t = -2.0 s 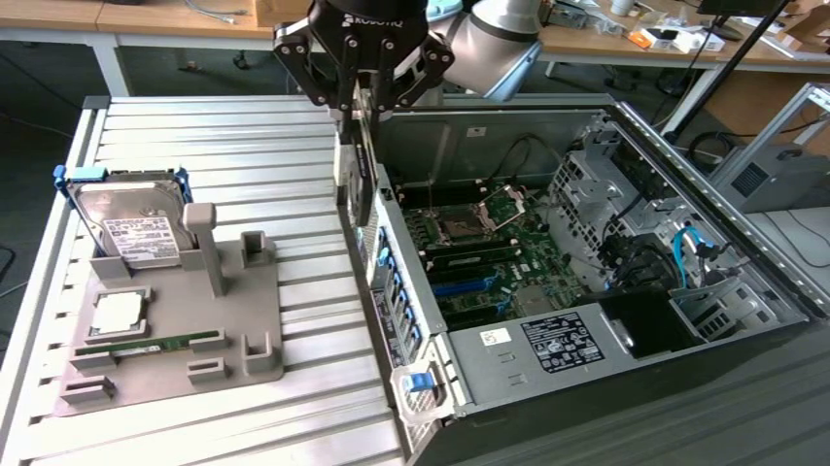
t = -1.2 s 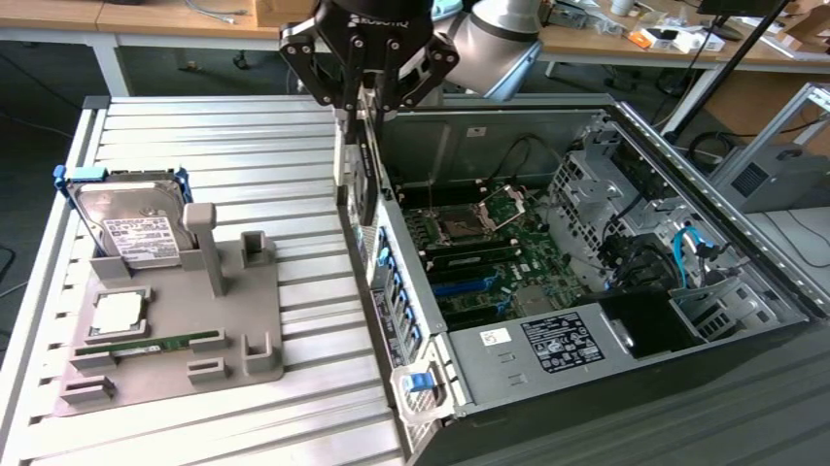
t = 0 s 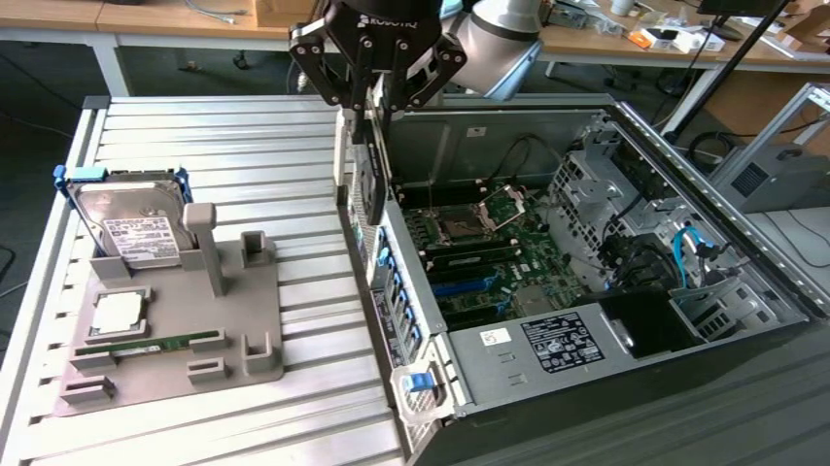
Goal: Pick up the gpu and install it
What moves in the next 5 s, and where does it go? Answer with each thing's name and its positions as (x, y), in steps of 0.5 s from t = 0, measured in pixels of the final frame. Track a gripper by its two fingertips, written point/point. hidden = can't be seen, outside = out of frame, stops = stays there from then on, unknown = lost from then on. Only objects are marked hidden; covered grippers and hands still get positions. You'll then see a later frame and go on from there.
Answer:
graphics card: (372, 159) (374, 159) (377, 159) (380, 159) (383, 158) (385, 158) (388, 158) (390, 158) (392, 158) stops
gripper: (375, 136)/(357, 136) (378, 136)/(359, 135) (380, 136)/(362, 135) (383, 135)/(364, 135) (385, 135)/(367, 135) (387, 135)/(369, 135) (389, 135)/(371, 135) (392, 135)/(374, 135) (395, 135)/(376, 135) stops

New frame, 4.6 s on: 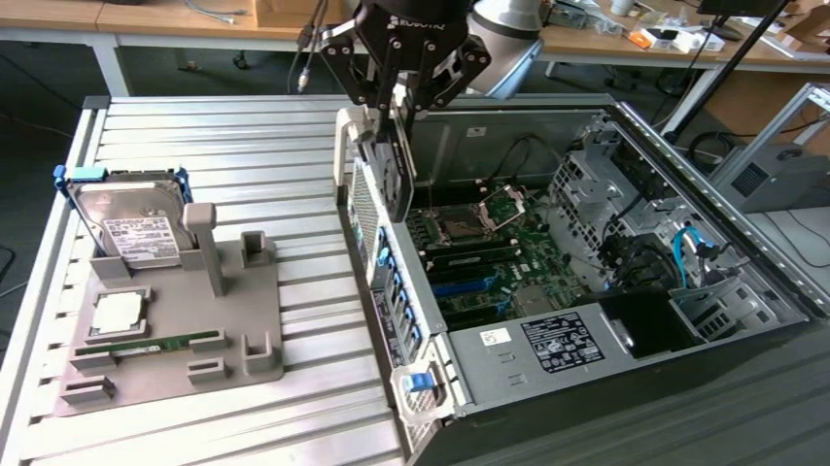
graphics card: (396, 158) (399, 158) (402, 158) (405, 158) (409, 158) (411, 158) (414, 158) (416, 158) (419, 157) stops
gripper: (397, 135)/(379, 135) (400, 135)/(382, 135) (404, 135)/(386, 135) (406, 135)/(388, 135) (409, 135)/(391, 134) (412, 135)/(394, 134) (414, 134)/(397, 134) (417, 134)/(399, 134) (419, 134)/(402, 134) stops

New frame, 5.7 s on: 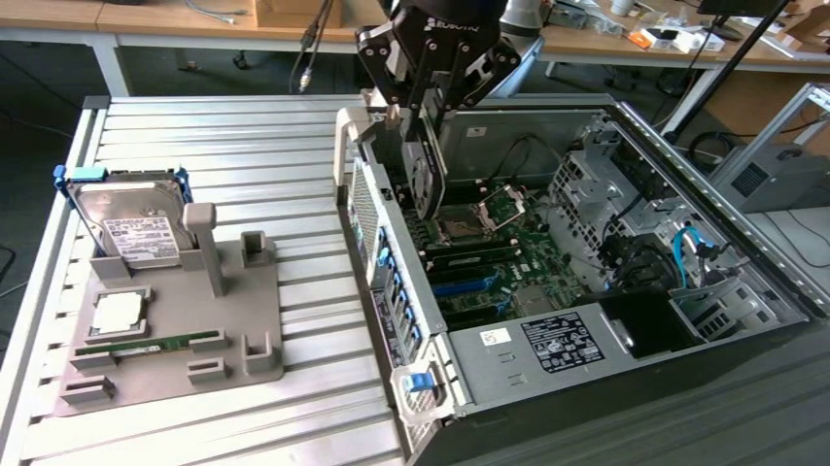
graphics card: (424, 157) (426, 157) (429, 157) (431, 157) (432, 157) (434, 157) (435, 157) stops
gripper: (425, 134)/(408, 134) (428, 134)/(411, 134) (430, 134)/(412, 134) (431, 134)/(414, 134) (433, 134)/(416, 134) (435, 134)/(418, 134) (436, 134)/(419, 134) stops

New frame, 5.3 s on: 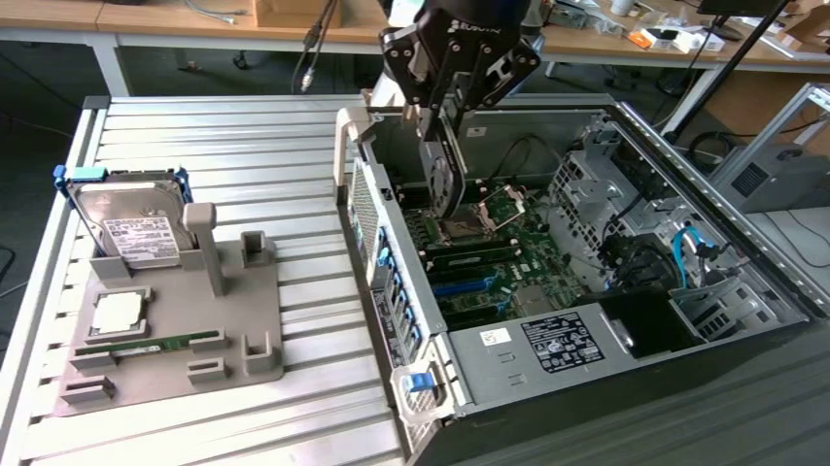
graphics card: (442, 157) (444, 157) (445, 157) (447, 157) (449, 157) (451, 157) (452, 157) (454, 157) stops
gripper: (443, 134)/(426, 134) (445, 134)/(428, 134) (446, 134)/(429, 134) (447, 134)/(431, 134) (449, 134)/(432, 134) (451, 134)/(434, 134) (452, 134)/(436, 134) (454, 134)/(438, 134) stops

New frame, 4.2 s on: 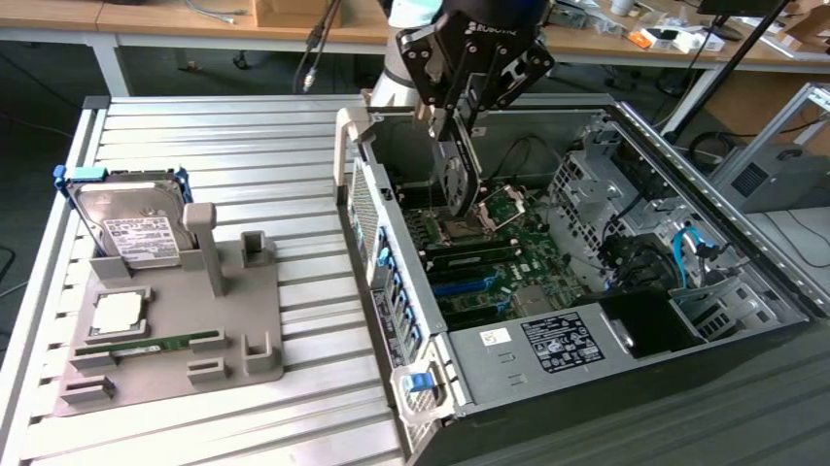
graphics card: (457, 157) (458, 157) (460, 157) (462, 157) (464, 157) (466, 157) (469, 157) (471, 157) (474, 157) (479, 157) (482, 157)
gripper: (456, 134)/(440, 134) (458, 134)/(442, 134) (460, 134)/(444, 134) (462, 134)/(446, 134) (464, 134)/(447, 134) (466, 134)/(450, 134) (469, 135)/(453, 135) (472, 136)/(456, 136) (475, 136)/(460, 136) stops

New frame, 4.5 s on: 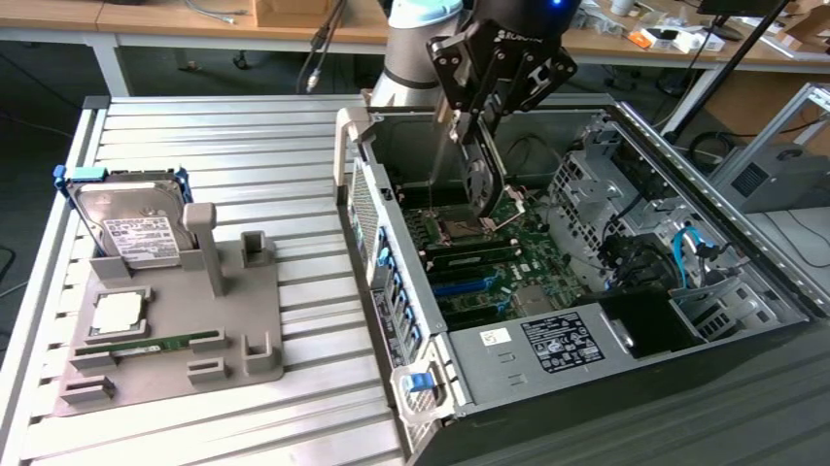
graphics card: (479, 157) (482, 157) (485, 157) (489, 158) (493, 158) (497, 158) (500, 158) (503, 158) (506, 158) stops
gripper: (479, 137)/(463, 137) (482, 137)/(466, 137) (485, 137)/(470, 137) (489, 138)/(473, 137) (492, 138)/(477, 138) (495, 138)/(480, 138) (500, 139)/(485, 139) (503, 139)/(488, 139) (506, 140)/(491, 139) stops

